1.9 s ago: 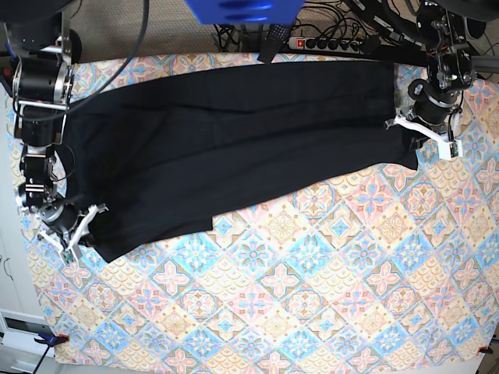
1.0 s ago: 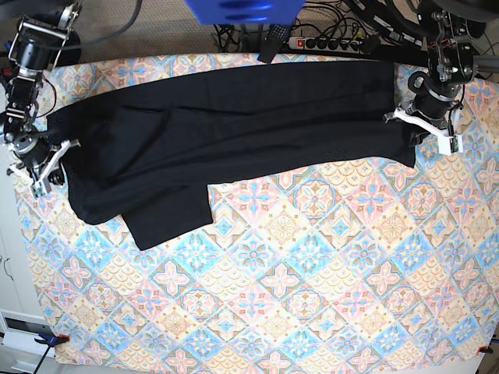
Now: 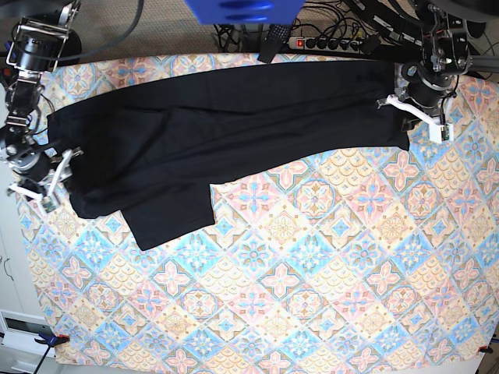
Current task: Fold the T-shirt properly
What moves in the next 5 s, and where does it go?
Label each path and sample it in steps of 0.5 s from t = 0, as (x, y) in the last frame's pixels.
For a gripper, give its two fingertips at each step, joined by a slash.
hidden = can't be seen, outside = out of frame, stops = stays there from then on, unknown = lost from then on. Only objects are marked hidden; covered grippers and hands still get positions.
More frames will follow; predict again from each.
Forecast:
robot's left gripper: (397, 123)/(396, 124) (394, 124)/(393, 124) (394, 118)/(393, 119) (394, 119)/(393, 119) (395, 119)/(394, 119) (395, 119)/(394, 119) (395, 121)/(394, 122) (395, 111)/(394, 112) (406, 102)/(391, 105) (433, 115)/(422, 123) (432, 120)/(421, 128)
robot's right gripper: (72, 183)/(57, 191) (91, 192)/(69, 207) (96, 199)/(75, 212) (101, 191)/(83, 204) (108, 175)/(93, 188) (102, 177)/(101, 178) (60, 188)/(59, 188) (61, 169)/(61, 170) (63, 155)/(52, 165) (72, 190)/(59, 199) (109, 196)/(97, 204)

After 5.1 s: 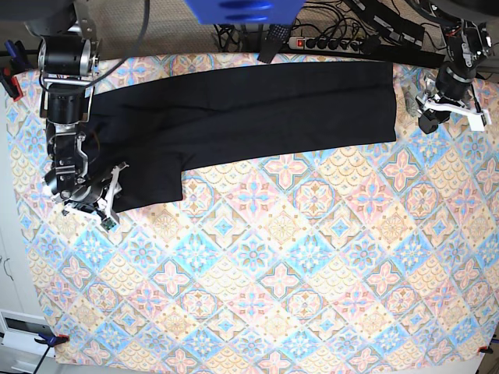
robot's left gripper: (432, 119)/(421, 127) (422, 118)/(410, 125) (422, 119)/(411, 126) (423, 119)/(411, 126) (423, 119)/(411, 126) (423, 119)/(411, 126) (422, 119)/(411, 126) (424, 111)/(410, 115) (414, 107)/(400, 109) (403, 102)/(388, 103) (402, 104)/(383, 104)
robot's right gripper: (114, 187)/(103, 194) (114, 191)/(103, 197) (112, 192)/(93, 200) (122, 185)/(103, 194) (116, 192)/(114, 193) (95, 203)/(94, 204) (81, 159)/(79, 160) (71, 167)/(46, 177) (79, 153)/(53, 165) (77, 157)/(51, 169) (78, 158)/(52, 170)

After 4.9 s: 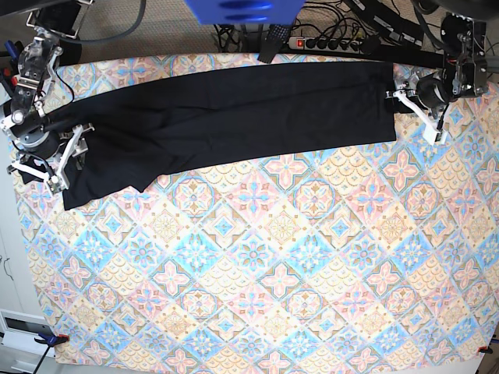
black T-shirt: (214, 122) (214, 122) (214, 122) (212, 122) (224, 125) (239, 130) (237, 131) (232, 131) (228, 131) (231, 131) (232, 131)
robot's left gripper: (400, 103)/(385, 103) (403, 105)/(371, 104) (393, 108)/(363, 109) (366, 105)/(359, 106) (418, 122)/(415, 122) (402, 146)/(399, 145) (343, 138)/(340, 138) (317, 136)/(314, 136) (313, 144)/(310, 143) (347, 154)/(328, 152) (386, 137)/(365, 134)
robot's right gripper: (77, 157)/(51, 169) (77, 158)/(51, 170) (78, 159)/(52, 171) (78, 158)/(52, 170) (78, 157)/(52, 169) (85, 156)/(59, 169) (85, 157)/(59, 170) (84, 157)/(58, 170) (84, 157)/(58, 170) (83, 159)/(56, 172) (107, 138)/(83, 152)

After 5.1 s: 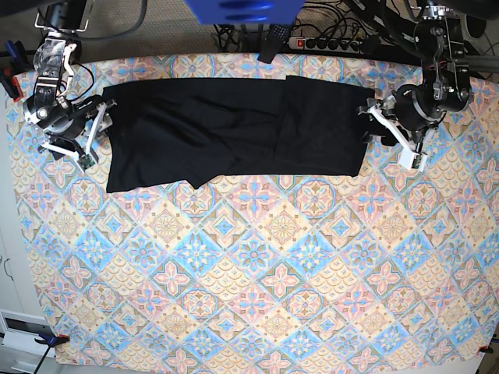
black T-shirt: (232, 131) (232, 131) (232, 131) (232, 131) (232, 131) (232, 131) (233, 130) (239, 126) (206, 144) (194, 150) (216, 147)
robot's left gripper: (378, 136)/(357, 132) (372, 130)/(352, 127) (369, 128)/(349, 125) (369, 128)/(349, 125) (369, 128)/(349, 125) (369, 128)/(349, 125) (368, 128)/(349, 125) (371, 134)/(351, 131) (393, 139)/(373, 140) stops
robot's right gripper: (105, 123)/(82, 137) (106, 138)/(83, 144) (113, 140)/(91, 146) (124, 136)/(102, 141) (127, 135)/(104, 140) (137, 128)/(116, 130) (144, 126)/(129, 129) (149, 118)/(147, 119) (100, 156)/(98, 156) (92, 163)/(90, 163) (200, 157)/(198, 159)

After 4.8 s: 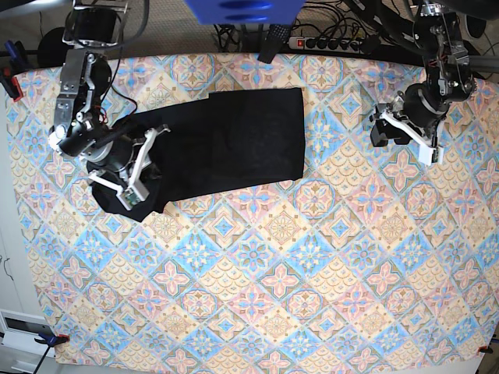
black T-shirt: (207, 148) (231, 146) (244, 145) (249, 143) (255, 142) (259, 141) (260, 141) (260, 141) (262, 139) stops
robot's left gripper: (391, 138)/(372, 138) (384, 137)/(370, 138) (381, 135)/(368, 136) (381, 136)/(367, 137) (381, 136)/(367, 137) (380, 137)/(367, 138) (382, 136)/(368, 137) (382, 136)/(368, 137) (382, 137)/(368, 138) (379, 142)/(364, 141) (313, 110)/(304, 104)
robot's right gripper: (161, 162)/(159, 163) (249, 157)/(247, 159) (275, 127)/(274, 129) (306, 140)/(301, 160) (226, 164)/(212, 182) (243, 143)/(236, 153) (282, 123)/(279, 134) (251, 155)/(246, 166) (249, 131)/(246, 142) (240, 163)/(236, 175) (219, 181)/(218, 184)

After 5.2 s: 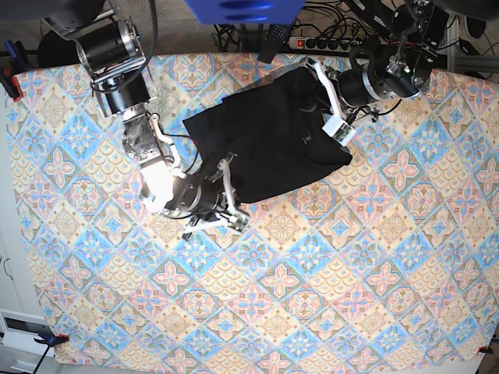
black T-shirt: (265, 138) (265, 138) (261, 141) (253, 144) (250, 145) (250, 145) (235, 151) (228, 154) stops
robot's left gripper: (303, 101)/(302, 100) (301, 88)/(300, 88) (321, 111)/(320, 111) (318, 157)/(317, 157) (329, 166)/(328, 166) (325, 122)/(325, 122) (295, 172)/(294, 172) (297, 188)/(297, 187) (369, 145)/(369, 145) (367, 138)/(366, 139) (372, 142)/(371, 142)
robot's right gripper: (229, 197)/(227, 200) (267, 187)/(265, 190) (220, 178)/(219, 180) (181, 158)/(180, 161) (149, 171)/(148, 174) (164, 165)/(162, 167) (166, 130)/(165, 132) (162, 116)/(160, 119) (257, 126)/(257, 127) (269, 133)/(269, 134) (266, 127)/(266, 128)

